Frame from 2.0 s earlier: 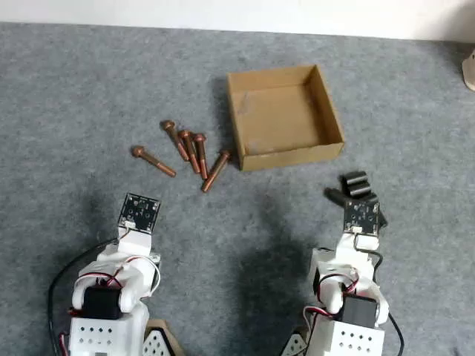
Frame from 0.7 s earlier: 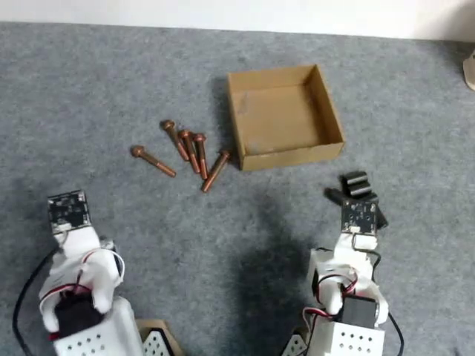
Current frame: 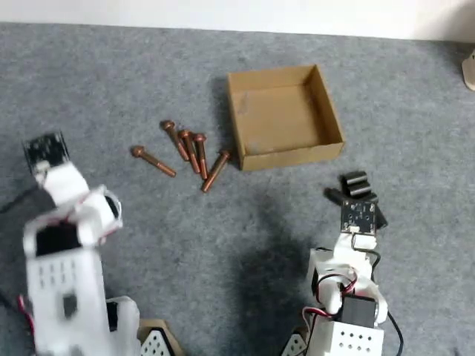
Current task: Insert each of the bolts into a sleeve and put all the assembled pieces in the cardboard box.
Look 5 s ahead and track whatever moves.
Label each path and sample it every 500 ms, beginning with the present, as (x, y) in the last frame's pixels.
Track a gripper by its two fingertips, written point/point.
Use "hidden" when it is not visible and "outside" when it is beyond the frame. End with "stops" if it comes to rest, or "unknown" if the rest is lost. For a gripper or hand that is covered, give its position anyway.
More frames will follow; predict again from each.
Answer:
copper bolt: (154, 161) (154, 161) (154, 161) (154, 161) (154, 161) (154, 164) (149, 172) (138, 203) (128, 228) (136, 231) (136, 231)
left gripper: (93, 198)/(102, 194) (128, 177)/(137, 171) (137, 174)/(162, 163) (139, 170)/(167, 156) (134, 166)/(160, 148) (140, 165)/(151, 155) (139, 171)/(146, 164) (127, 197)/(136, 192) (122, 219)/(134, 217) (129, 222)/(140, 221) (130, 223)/(141, 222)
right gripper: (334, 251)/(342, 251) (334, 251)/(342, 251) (334, 251)/(342, 251) (334, 251)/(342, 251) (334, 251)/(342, 251) (334, 251)/(342, 251) (334, 251)/(342, 251) (334, 251)/(342, 251) (355, 206)/(367, 205) (368, 215)/(379, 214) (368, 218)/(382, 212)

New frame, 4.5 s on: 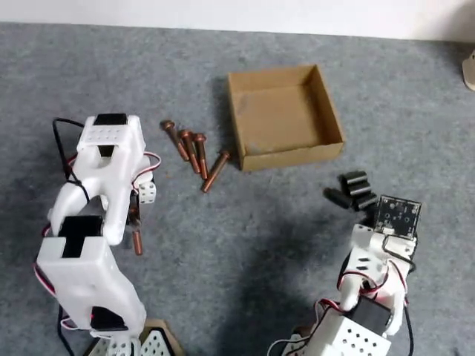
copper bolt: (136, 231) (136, 231) (137, 231) (137, 232) (139, 232) (147, 230) (163, 226) (180, 183) (199, 143) (227, 155) (248, 165)
dark metal sleeve: (379, 217) hidden hidden hidden hidden (364, 230) hidden hidden (280, 184) (267, 194) (256, 203)
left gripper: (129, 222)/(140, 221) (130, 223)/(141, 222) (130, 224)/(141, 222) (131, 224)/(142, 222) (132, 224)/(143, 222) (140, 221)/(151, 220) (157, 215)/(168, 215) (174, 173)/(186, 174) (193, 134)/(206, 135) (218, 144)/(232, 143) (238, 154)/(252, 150)
right gripper: (368, 215)/(379, 214) (368, 218)/(382, 212) (369, 220)/(384, 211) (370, 223)/(386, 211) (368, 228)/(382, 217) (354, 234)/(366, 225) (327, 232)/(340, 229) (298, 208)/(313, 207) (272, 187)/(288, 185) (260, 197)/(275, 194) (249, 205)/(264, 201)

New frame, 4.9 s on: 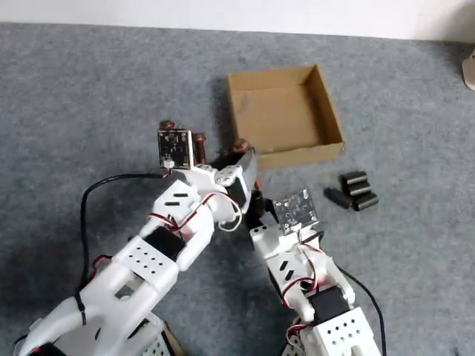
copper bolt: (249, 164) (245, 169) (241, 174) (239, 178) (243, 193) (251, 206) (262, 214) (270, 210) (267, 160) (263, 125) (255, 127)
dark metal sleeve: (257, 202) (253, 206) (250, 209) (248, 211) (249, 212) (254, 213) (264, 219) (270, 212) (267, 162) (266, 131) hidden
left gripper: (239, 153)/(252, 149) (234, 158)/(248, 154) (230, 163)/(244, 160) (228, 167)/(242, 163) (234, 181)/(249, 178) (232, 193)/(253, 194) (196, 197)/(242, 201) (153, 202)/(222, 208) (146, 206)/(214, 208) (142, 208)/(209, 208) (142, 208)/(209, 208)
right gripper: (250, 205)/(264, 201) (247, 207)/(261, 203) (243, 209)/(257, 205) (242, 210)/(256, 205) (243, 210)/(257, 206) (248, 211)/(262, 208) (257, 217)/(272, 214) (263, 212)/(278, 209) (261, 162)/(276, 159) (257, 129)/(272, 126) (252, 124)/(273, 121)

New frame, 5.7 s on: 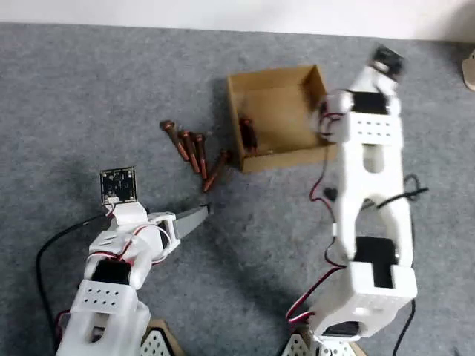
dark metal sleeve: hidden hidden hidden hidden hidden (360, 178) (362, 178) (347, 180) (329, 184) (310, 213) (294, 238)
left gripper: (142, 208)/(209, 208) (142, 208)/(209, 208) (143, 208)/(209, 209) (144, 209)/(210, 210) (145, 210)/(210, 211) (145, 210)/(210, 211) (145, 210)/(210, 211) (143, 209)/(209, 209) (123, 206)/(191, 197) (124, 193)/(190, 183) (126, 178)/(188, 167)
right gripper: (320, 125)/(344, 132) (345, 165)/(367, 177) (349, 164)/(367, 180) (354, 164)/(367, 183) (358, 163)/(367, 186) (362, 163)/(367, 186) (366, 167)/(367, 186) (352, 172)/(355, 187) (330, 176)/(336, 189) (307, 205)/(318, 214) (288, 231)/(303, 235)

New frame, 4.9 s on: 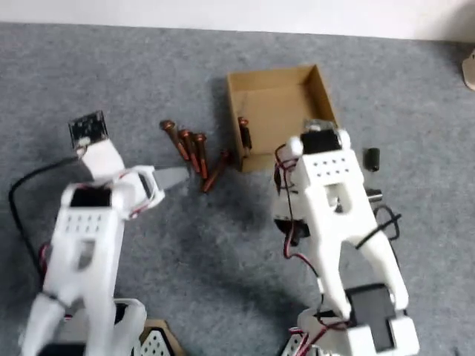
copper bolt: (175, 140) (175, 140) (175, 140) (174, 141) (171, 143) (170, 146) (171, 158) (181, 150) (193, 139) (212, 135) (235, 138)
dark metal sleeve: (295, 237) (292, 243) (290, 246) (289, 247) (289, 247) (291, 249) hidden (271, 197) (266, 201) (266, 188) (266, 188)
left gripper: (124, 182)/(189, 171) (132, 165)/(184, 149) (142, 152)/(180, 136) (148, 149)/(178, 138) (150, 148)/(173, 139) (160, 146)/(173, 141) (164, 154)/(175, 151) (174, 143)/(186, 142) (186, 131)/(198, 131) (206, 124)/(218, 124) (229, 123)/(242, 123)
right gripper: (289, 229)/(304, 234) (285, 236)/(301, 240) (283, 241)/(299, 244) (283, 242)/(298, 245) (283, 242)/(298, 245) (284, 244)/(300, 247) (289, 236)/(304, 239) (269, 205)/(284, 204) (257, 199)/(274, 194) (255, 185)/(275, 182) (255, 185)/(275, 181)

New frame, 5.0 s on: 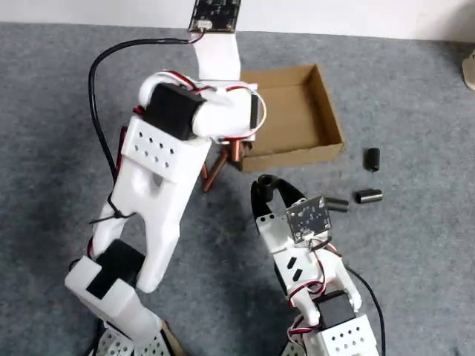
copper bolt: (235, 138) (240, 135) (246, 132) (255, 150) (259, 154) (258, 156) (257, 157) (259, 168) (264, 184) (269, 200) (274, 205)
dark metal sleeve: (266, 188) (266, 188) (266, 188) (266, 188) (266, 188) (263, 190) (260, 192) (261, 194) (264, 196) (267, 197) (272, 205)
left gripper: (229, 123)/(242, 123) (235, 123)/(249, 122) (240, 122)/(256, 120) (247, 138)/(262, 136) (249, 142)/(265, 139) (248, 143)/(264, 141) (248, 145)/(263, 143) (237, 155)/(264, 156) (219, 170)/(265, 179) (201, 185)/(267, 201) (161, 200)/(231, 201)
right gripper: (255, 185)/(275, 181) (255, 185)/(275, 181) (255, 185)/(275, 181) (255, 185)/(275, 181) (257, 185)/(276, 180) (254, 187)/(273, 182) (251, 188)/(269, 184) (252, 191)/(270, 186) (255, 193)/(274, 189) (258, 196)/(278, 191) (263, 202)/(281, 198)

